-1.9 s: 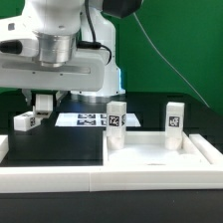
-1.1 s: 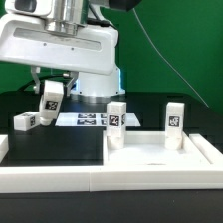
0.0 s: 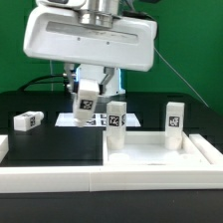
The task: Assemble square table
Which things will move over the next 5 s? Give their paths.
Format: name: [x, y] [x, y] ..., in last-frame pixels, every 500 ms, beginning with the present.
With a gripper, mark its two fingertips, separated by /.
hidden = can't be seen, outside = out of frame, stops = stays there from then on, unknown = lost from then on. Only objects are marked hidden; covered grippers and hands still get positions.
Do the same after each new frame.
white table leg with markers: [86, 102] [133, 108] [134, 111] [160, 113] [184, 116] [193, 119] [192, 123] [193, 127] [194, 131] [195, 134] [200, 136]
gripper: [79, 93]/[97, 94] [124, 98]/[142, 99] [125, 101]/[143, 102] [171, 104]/[190, 104] [175, 105]/[194, 105] [184, 105]/[203, 104] [183, 109]/[202, 109] [186, 116]/[204, 116] [186, 119]/[204, 119] [187, 125]/[205, 125] [192, 126]/[210, 126]

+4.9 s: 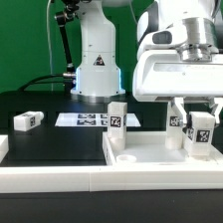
gripper: [192, 126]/[210, 126] [182, 125]/[219, 126] [181, 119]/[219, 120] [182, 117]/[220, 118] [174, 120]/[212, 120] [172, 118]/[211, 119] [183, 118]/outside [183, 119]/[221, 121] [191, 120]/[213, 121] [193, 119]/[212, 121] [192, 120]/[212, 123]

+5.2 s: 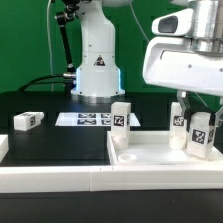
gripper: [193, 120]/[212, 124] [192, 120]/[206, 124] [186, 118]/[214, 127] [188, 123]/outside [186, 124]/outside [189, 124]/outside [188, 127]/outside [188, 127]/[221, 128] [196, 128]/[213, 129] [195, 128]/[215, 130] [191, 129]/[210, 131]

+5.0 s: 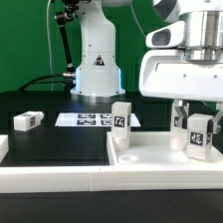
gripper: [191, 129]/[210, 131] [190, 128]/[206, 131] [190, 128]/[202, 131] [197, 128]/[200, 131] [197, 127]/[201, 134] [194, 126]/[215, 134] [188, 127]/[220, 133] [185, 128]/outside [180, 127]/outside [186, 128]/[211, 129] [189, 128]/[208, 130]

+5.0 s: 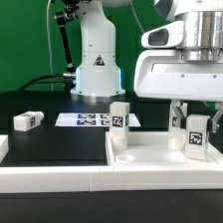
gripper: [189, 128]/[208, 130] [191, 128]/[207, 131] [193, 128]/[201, 131] [195, 128]/[196, 132] [194, 126]/[199, 132] [186, 124]/[209, 132] [182, 123]/[220, 130] [187, 124]/outside [194, 124]/[221, 127] [196, 125]/[215, 127] [196, 125]/[211, 127]

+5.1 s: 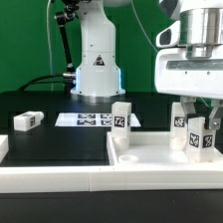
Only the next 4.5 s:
gripper: [196, 125]/[210, 127] [198, 124]/[205, 127] [202, 124]/[203, 127] [203, 124]/[204, 128] [200, 123]/[218, 130] [191, 124]/[221, 130] [186, 124]/outside [182, 125]/outside [179, 125]/[221, 128] [190, 126]/[209, 127]

